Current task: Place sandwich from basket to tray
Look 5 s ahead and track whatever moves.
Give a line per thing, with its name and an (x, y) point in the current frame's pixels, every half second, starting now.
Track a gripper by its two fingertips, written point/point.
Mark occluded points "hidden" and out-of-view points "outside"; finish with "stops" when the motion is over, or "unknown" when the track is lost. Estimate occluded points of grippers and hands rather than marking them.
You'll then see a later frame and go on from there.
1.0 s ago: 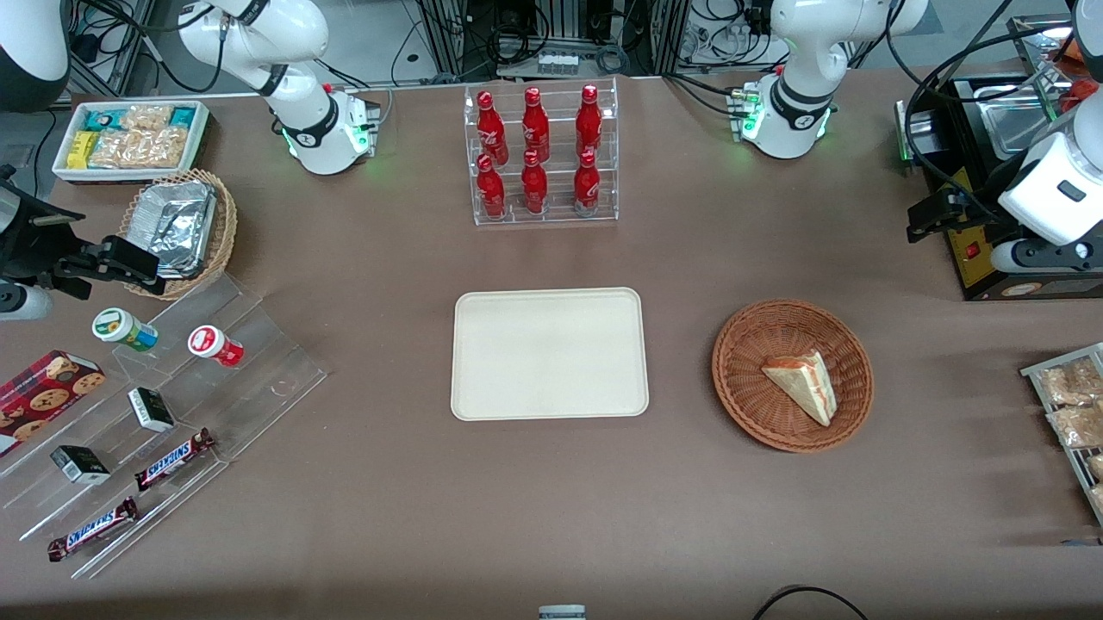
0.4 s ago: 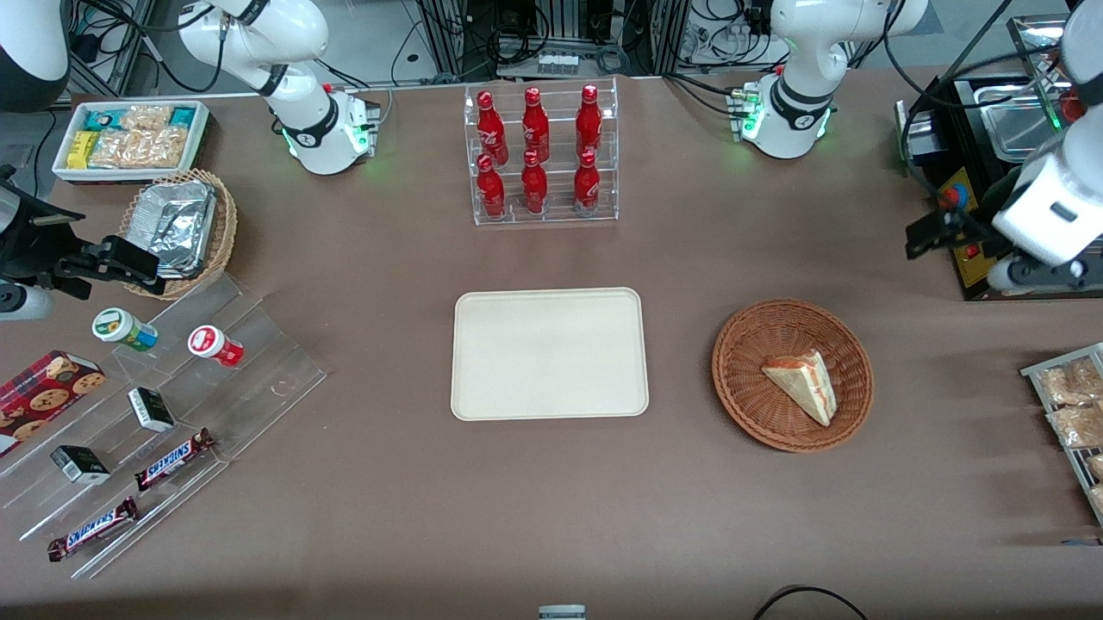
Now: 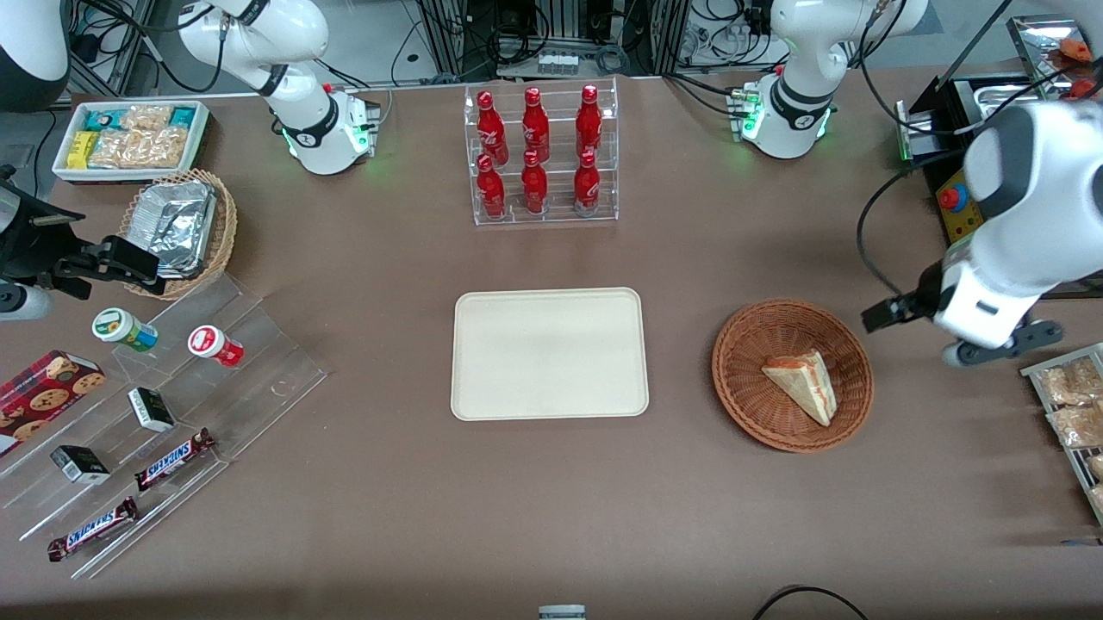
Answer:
wedge sandwich: (803, 386) (803, 386) (803, 386) (803, 386) (806, 383) (783, 354) (739, 328) (634, 331) (599, 342) (564, 354) (548, 356)
gripper: (868, 327)/(923, 311) (817, 382)/(856, 353) (796, 389)/(830, 360) (795, 388)/(818, 369) (805, 383)/(812, 377) (827, 331)/(833, 326) (724, 294)/(732, 291) (620, 303)/(628, 301) (565, 327)/(572, 326) (551, 341)/(558, 341) (543, 339)/(550, 339)

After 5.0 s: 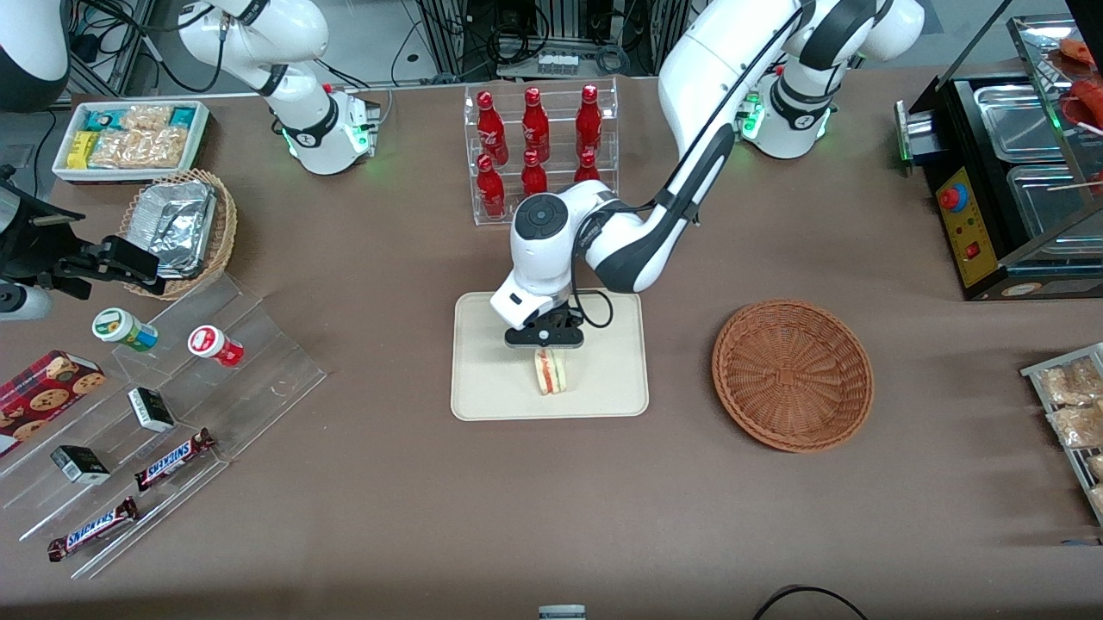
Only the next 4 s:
gripper: (543, 340)/(550, 339) (533, 338)/(558, 339) (535, 324)/(584, 320) (631, 309)/(688, 291) (739, 298)/(801, 277) (824, 293)/(891, 279) (882, 268)/(952, 262) (905, 252)/(976, 251) (928, 245)/(1001, 245)

